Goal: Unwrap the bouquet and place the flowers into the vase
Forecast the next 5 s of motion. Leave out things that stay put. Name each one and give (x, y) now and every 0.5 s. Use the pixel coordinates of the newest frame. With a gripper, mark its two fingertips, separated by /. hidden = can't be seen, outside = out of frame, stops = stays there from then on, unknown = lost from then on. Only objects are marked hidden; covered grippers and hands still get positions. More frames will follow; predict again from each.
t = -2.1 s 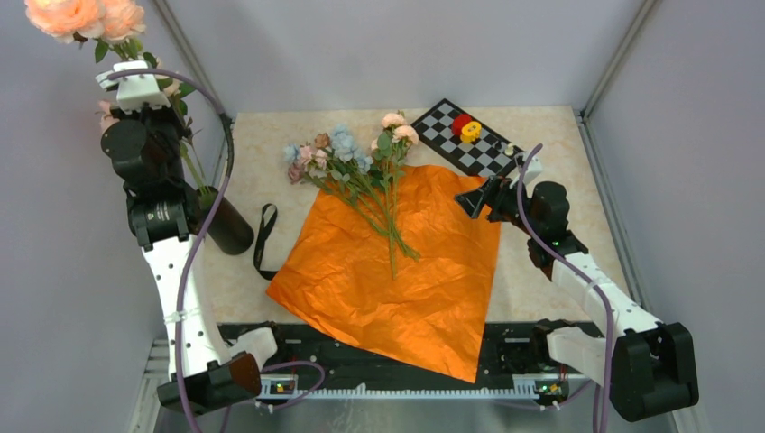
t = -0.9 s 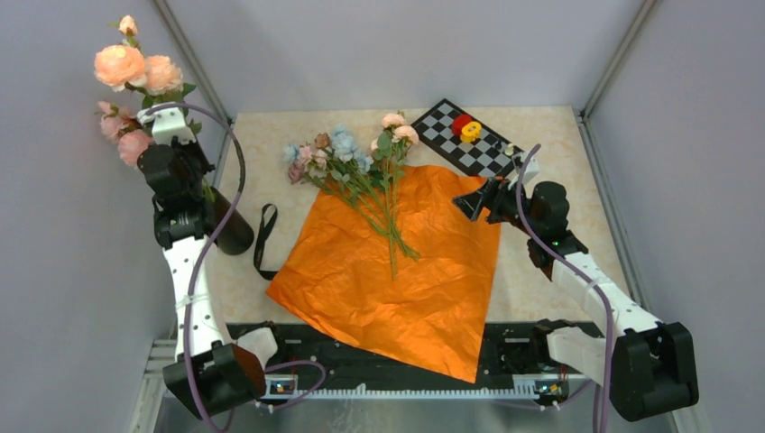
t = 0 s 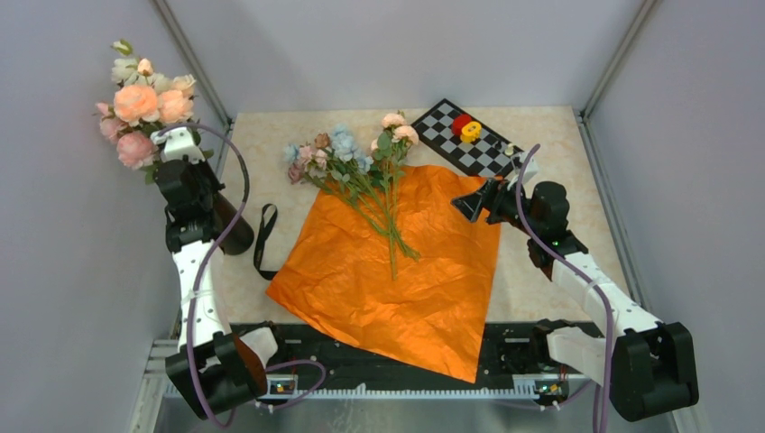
blue flower stem: (344, 169) (344, 169) (344, 169) (344, 169) (344, 169) (344, 169) (344, 169) (344, 169) (344, 169) (344, 168) (346, 149)
robot's left gripper: (202, 167)/(207, 166) (190, 173)/(219, 163) (183, 183)/(219, 164) (206, 204)/(241, 184) (273, 205)/(305, 198) (295, 199)/(323, 196) stops
robot's right gripper: (453, 199)/(474, 197) (453, 200)/(473, 197) (452, 201)/(472, 198) (452, 202)/(471, 199) (432, 219)/(448, 218) (388, 219)/(400, 216) (381, 210)/(391, 206) (377, 207)/(383, 205) (378, 207)/(379, 207) (378, 207)/(379, 207) (375, 192)/(376, 192)

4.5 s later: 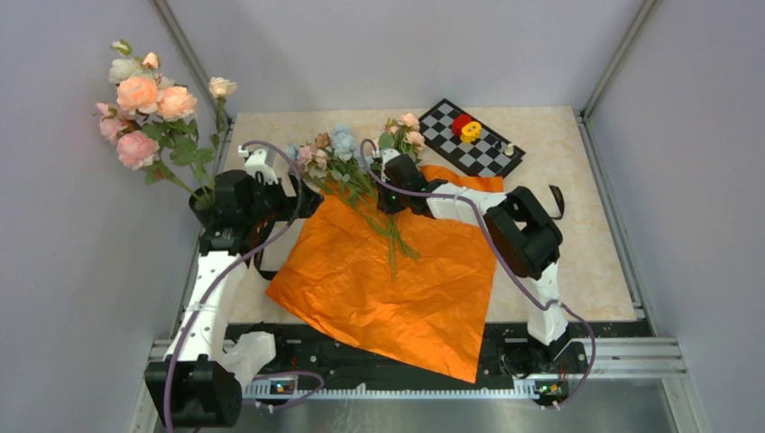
blue flower stem: (344, 169) (346, 150) (346, 132) (330, 119) (314, 119) (306, 124) (308, 122) (291, 114) (246, 104) (184, 95) (149, 89)
robot's left gripper: (294, 199)/(322, 197) (294, 199)/(322, 197) (306, 191)/(330, 188) (333, 166)/(344, 166) (351, 166)/(358, 166) (353, 164)/(354, 164) (354, 165)/(354, 165) (349, 155)/(349, 155) (287, 145)/(287, 145) (223, 131)/(223, 131) (184, 119)/(184, 119)
robot's right gripper: (378, 207)/(379, 207) (375, 193)/(376, 193) (378, 178)/(379, 177) (378, 179)/(379, 179) (361, 195)/(362, 194) (358, 201)/(358, 200) (358, 201)/(359, 201) (362, 205)/(376, 190) (388, 199)/(408, 186) (430, 186)/(452, 181) (434, 189)/(456, 185)

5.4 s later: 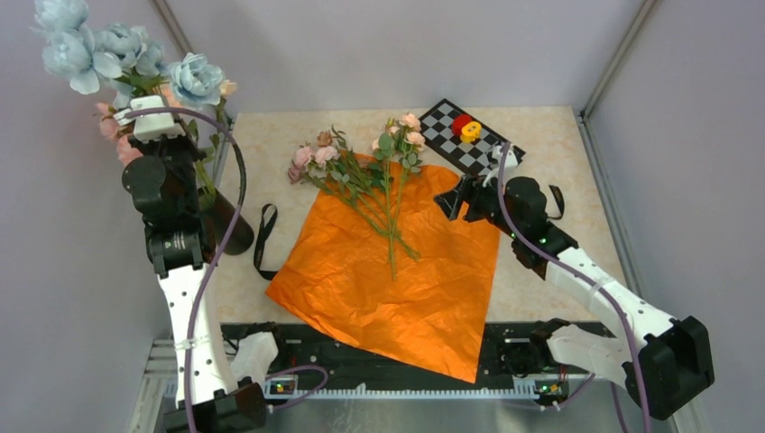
blue flower stem: (141, 87) (144, 93) (151, 107) (160, 120) (166, 128) (171, 136) (176, 146) (182, 148) (186, 146) (186, 151) (186, 158)
robot's left gripper: (173, 114)/(173, 114) (172, 117)/(172, 117) (182, 137)/(182, 137) (193, 150)/(193, 150) (201, 162)/(201, 162) (203, 167)/(206, 166) (200, 170)/(218, 166) (196, 167)/(215, 162) (208, 169)/(210, 168) (209, 173)/(216, 171) (206, 183)/(233, 174)

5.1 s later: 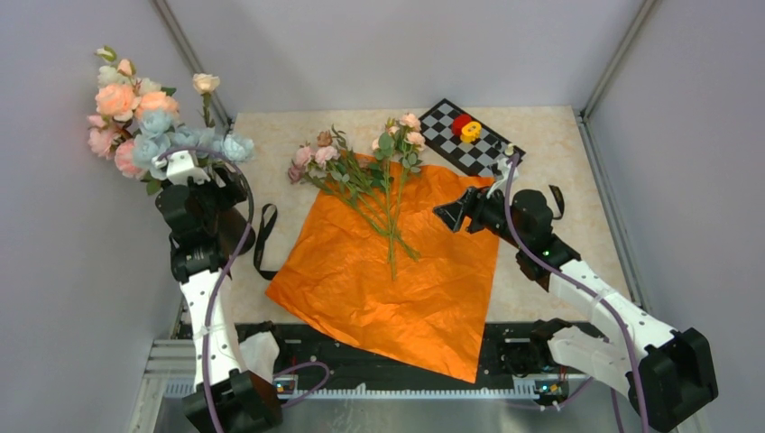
robot's left gripper: (206, 183)/(236, 173) (216, 189)/(251, 178) (242, 191)/(276, 186) (278, 202)/(312, 207) (313, 204)/(343, 213) (318, 200)/(347, 208) stops
robot's right gripper: (435, 207)/(453, 203) (435, 209)/(453, 205) (434, 211)/(452, 207) (433, 213)/(450, 209) (428, 219)/(445, 218) (403, 232)/(418, 231) (388, 242)/(399, 242) (386, 252)/(395, 251) stops

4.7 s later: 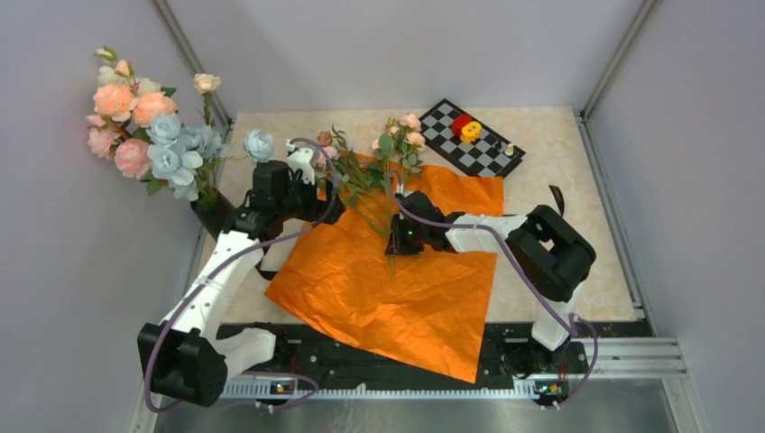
peach rose stem with bud: (394, 185) (386, 185) (379, 182) (366, 178) (353, 178) (352, 185) (352, 190) (350, 190) (349, 190) (352, 182) (350, 169)
robot's left gripper: (314, 201)/(345, 207) (314, 201)/(345, 207) (314, 201)/(345, 207) (331, 201)/(357, 201) (344, 193)/(364, 184) (346, 210)/(365, 196) (346, 214)/(365, 199) (346, 214)/(366, 200) (346, 214)/(366, 200) (345, 213)/(365, 199) (345, 187)/(363, 173)
robot's right gripper: (386, 254)/(390, 253) (388, 254)/(389, 253) (389, 245)/(390, 245) (388, 233)/(389, 233) (392, 220)/(392, 220) (397, 244)/(398, 244) (393, 257)/(393, 257) (387, 257)/(388, 257) (382, 254)/(385, 252) (388, 249)/(388, 249) (389, 221)/(389, 221)

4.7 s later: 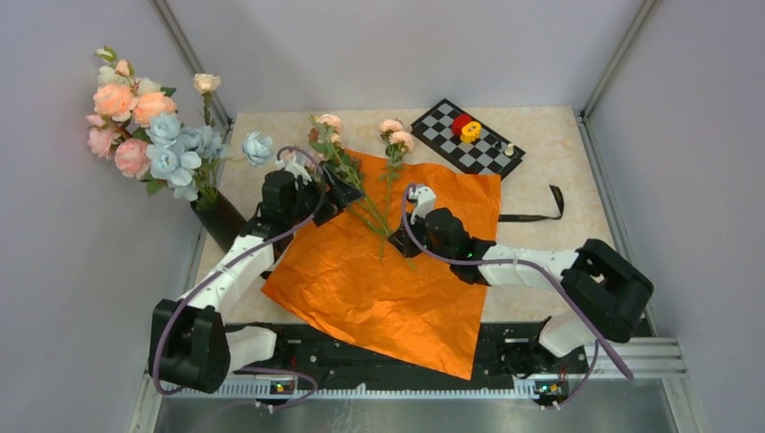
blue flower stem: (196, 160) (194, 159) (192, 157) (193, 157) (194, 159) (189, 158) (178, 153) (175, 153) (182, 158) (188, 161) (189, 161)
peach rose stem with bud: (354, 177) (347, 164) (341, 151) (340, 144) (339, 138) (319, 125) (286, 116) (264, 88) (249, 78) (232, 73) (219, 71)
robot's left gripper: (344, 208)/(363, 193) (343, 173)/(360, 158) (337, 153)/(350, 137) (342, 146)/(345, 142) (344, 146)/(344, 146) (323, 138)/(323, 138) (281, 140)/(281, 140) (260, 112)/(260, 112) (249, 93)/(249, 93) (226, 89)/(226, 89) (213, 88)/(213, 88)
robot's right gripper: (389, 237)/(389, 237) (392, 217)/(392, 217) (391, 223)/(391, 222) (392, 227)/(392, 227) (394, 230)/(394, 230) (391, 237)/(409, 226) (402, 228)/(425, 219) (431, 211)/(457, 206) (431, 217)/(456, 212) stops

